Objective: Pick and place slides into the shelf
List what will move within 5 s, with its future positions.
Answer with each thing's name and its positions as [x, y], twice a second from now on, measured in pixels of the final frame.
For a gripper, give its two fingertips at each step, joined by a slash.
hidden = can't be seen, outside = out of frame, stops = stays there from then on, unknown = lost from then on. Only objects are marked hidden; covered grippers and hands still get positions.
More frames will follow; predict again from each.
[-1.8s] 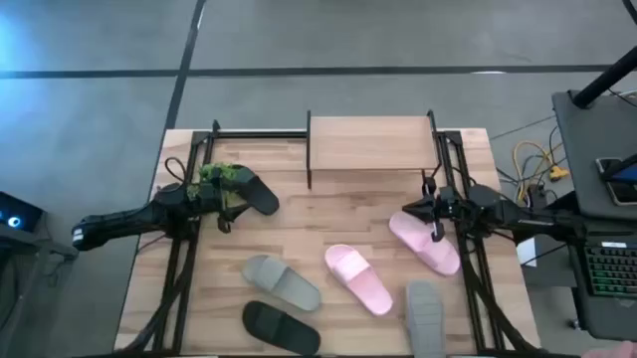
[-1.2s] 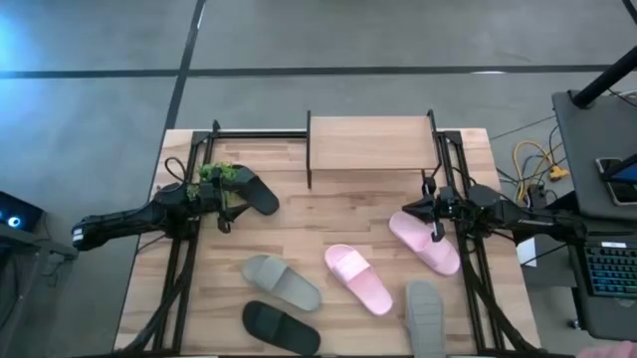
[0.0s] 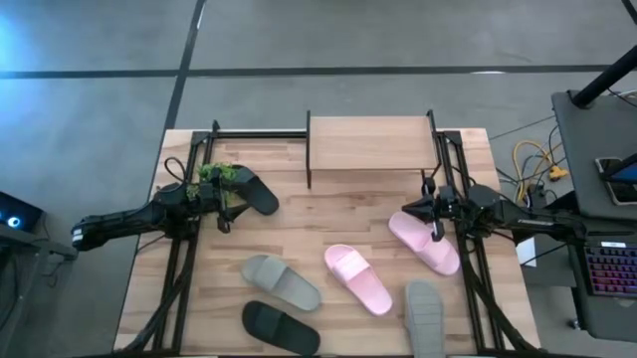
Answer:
robot's left gripper: [253, 189]/[256, 206] [253, 189]/[256, 206] [252, 186]/[254, 202] [225, 166]/[214, 176] [212, 160]/[199, 170] [212, 157]/[198, 166] [218, 151]/[205, 160] [239, 146]/[229, 153] [271, 147]/[266, 154] [276, 149]/[287, 159] [254, 165]/[266, 178]

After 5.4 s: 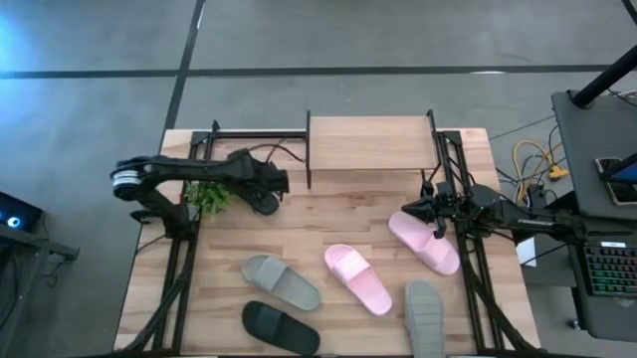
black slide sandal: [251, 189] [251, 189] [251, 189] [251, 189] [251, 188] [250, 186] [252, 183] [255, 177] [265, 162] [293, 185] [324, 200]
robot's left gripper: [247, 171]/[254, 187] [243, 176]/[248, 192] [241, 174]/[248, 189] [243, 168]/[249, 183] [242, 167]/[247, 181] [244, 169]/[247, 176] [245, 171]/[246, 175] [254, 166]/[254, 166] [257, 148]/[257, 148] [302, 170]/[302, 170] [325, 180]/[325, 180]

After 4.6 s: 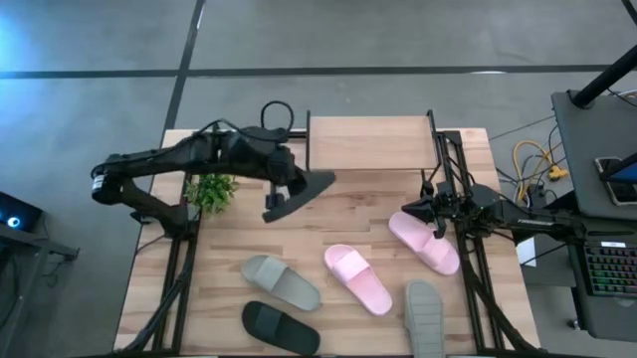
black slide sandal: [301, 195] [329, 201] [344, 207] [352, 205] [358, 203] stops
robot's left gripper: [306, 173]/[306, 173] [331, 181]/[331, 181] [347, 192]/[347, 192] [354, 188]/[353, 192] [359, 193]/[358, 204] [359, 177]/[361, 189] [333, 156]/[335, 169] [326, 146]/[330, 159] [318, 149]/[322, 162] [312, 152]/[317, 164] [298, 169]/[301, 181]
robot's right gripper: [402, 209]/[402, 208] [402, 209]/[402, 208] [402, 208]/[402, 208] [402, 208]/[402, 208] [402, 208]/[402, 208] [402, 208]/[402, 208] [402, 208]/[402, 208] [422, 168]/[422, 168] [426, 175]/[425, 175] [394, 161]/[394, 161] [355, 186]/[356, 185]

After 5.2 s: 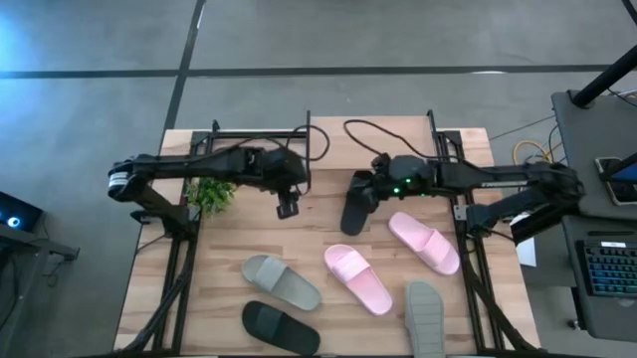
robot's left gripper: [298, 183]/[300, 194] [276, 192]/[281, 200] [263, 195]/[267, 203] [266, 193]/[269, 203] [273, 193]/[276, 203] [278, 204]/[281, 214] [278, 204]/[280, 214] [279, 199]/[282, 209] stops
robot's right gripper: [352, 190]/[352, 190] [348, 205]/[348, 205] [354, 215]/[354, 214] [359, 223]/[360, 222] [363, 226]/[371, 215] [360, 222]/[370, 213] [362, 215]/[368, 207] [353, 209]/[359, 201] [361, 202]/[366, 193] [362, 195]/[368, 188] [366, 191]/[368, 188]

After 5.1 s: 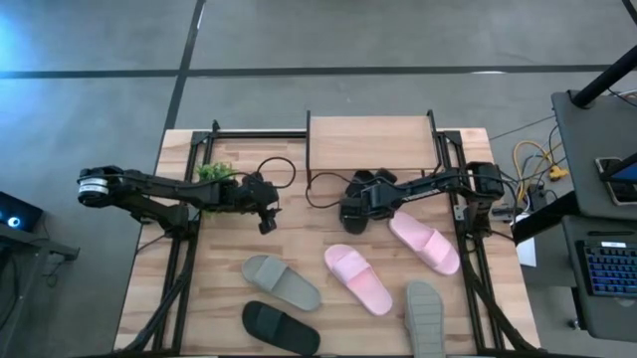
black slide sandal: [359, 202] [358, 206] [378, 214] [394, 208] [402, 204] [403, 205] [405, 204] [404, 202] [404, 201] [404, 196] [405, 191]
robot's right gripper: [367, 190]/[368, 189] [367, 191]/[367, 191] [390, 197]/[390, 197] [408, 194]/[408, 193] [417, 189]/[418, 189] [412, 189]/[412, 189] [413, 193]/[418, 187] [411, 197]/[418, 190] [413, 232]/[418, 229] [406, 242]/[406, 242] [405, 226]/[405, 226]

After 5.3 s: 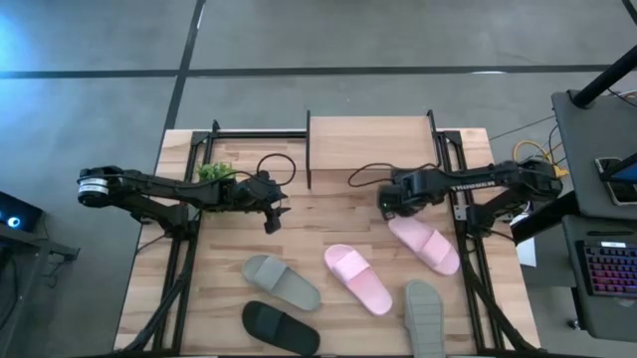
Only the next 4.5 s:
black slide sandal: [405, 188] [405, 186] [405, 185] [406, 180] [406, 179] [406, 179] [406, 178] [407, 174] stops
robot's right gripper: [405, 206]/[405, 206] [401, 219]/[401, 219] [402, 215]/[402, 215] [405, 198]/[405, 198] [400, 211]/[400, 211] [407, 210]/[407, 210] [410, 209]/[410, 209] [411, 198]/[411, 198] [423, 207]/[423, 207] [400, 206]/[400, 206]

